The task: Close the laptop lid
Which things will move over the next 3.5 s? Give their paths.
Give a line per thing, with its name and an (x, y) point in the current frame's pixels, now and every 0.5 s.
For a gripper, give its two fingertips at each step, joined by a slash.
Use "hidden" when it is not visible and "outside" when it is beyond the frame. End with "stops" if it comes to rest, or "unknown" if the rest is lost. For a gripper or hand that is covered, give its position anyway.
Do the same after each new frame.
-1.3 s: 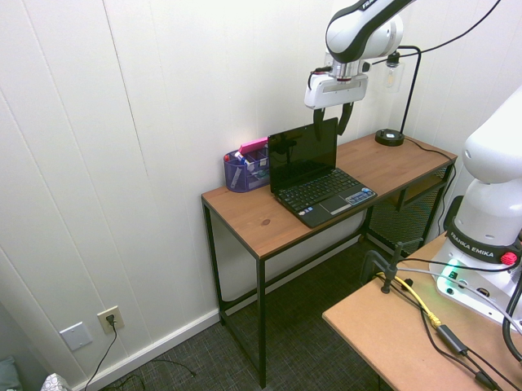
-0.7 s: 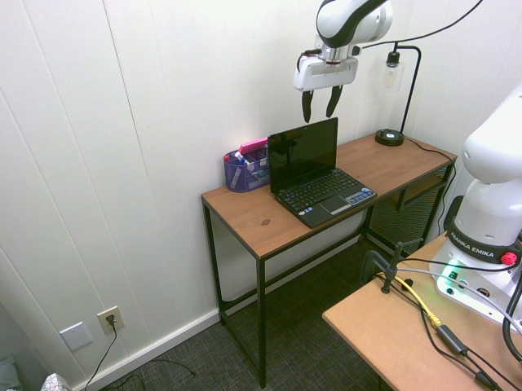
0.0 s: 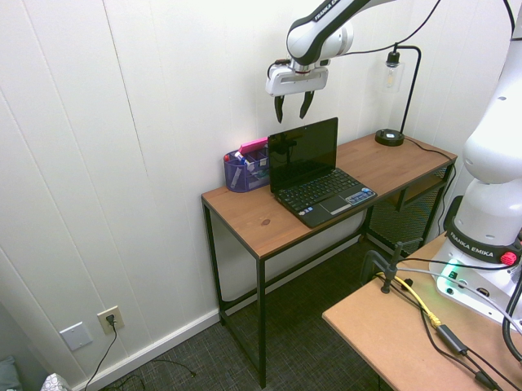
black laptop: (315, 174) (315, 174) (315, 174) (315, 174) (317, 176) (320, 184) (324, 191) (325, 195)
robot gripper: (280, 123)/(302, 118) (277, 134)/(293, 130) (284, 137)/(295, 134) (291, 139)/(298, 138) (300, 146)/(302, 145) (310, 163)/(313, 163) (321, 181)/(323, 180) (326, 191)/(329, 190)

